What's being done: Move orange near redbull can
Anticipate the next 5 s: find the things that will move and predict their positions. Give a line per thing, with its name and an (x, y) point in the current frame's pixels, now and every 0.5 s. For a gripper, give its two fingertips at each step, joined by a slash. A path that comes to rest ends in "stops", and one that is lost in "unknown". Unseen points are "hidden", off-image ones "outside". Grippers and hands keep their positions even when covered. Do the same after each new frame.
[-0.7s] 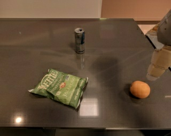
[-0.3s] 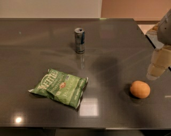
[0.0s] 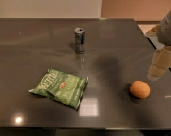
orange: (140, 90) (140, 90) (140, 90) (140, 90) (140, 90) (140, 89) (140, 88) (140, 86) (129, 75) (114, 61) (102, 54)
robot gripper: (145, 36)/(151, 79) (145, 43)/(157, 86) (143, 52)/(158, 96) (139, 61)/(157, 105) (137, 66)/(154, 110) (135, 69)/(151, 110) (134, 73)/(146, 103) (134, 76)/(141, 97) (124, 67)/(127, 82) (110, 55)/(111, 68) (100, 48)/(100, 60)

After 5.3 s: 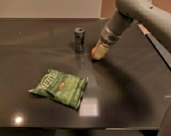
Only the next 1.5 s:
orange: (98, 53) (95, 52) (92, 51) (91, 51)
robot gripper: (95, 48)/(96, 58) (92, 46)/(92, 57) (90, 46)/(90, 56) (89, 45)/(89, 56)

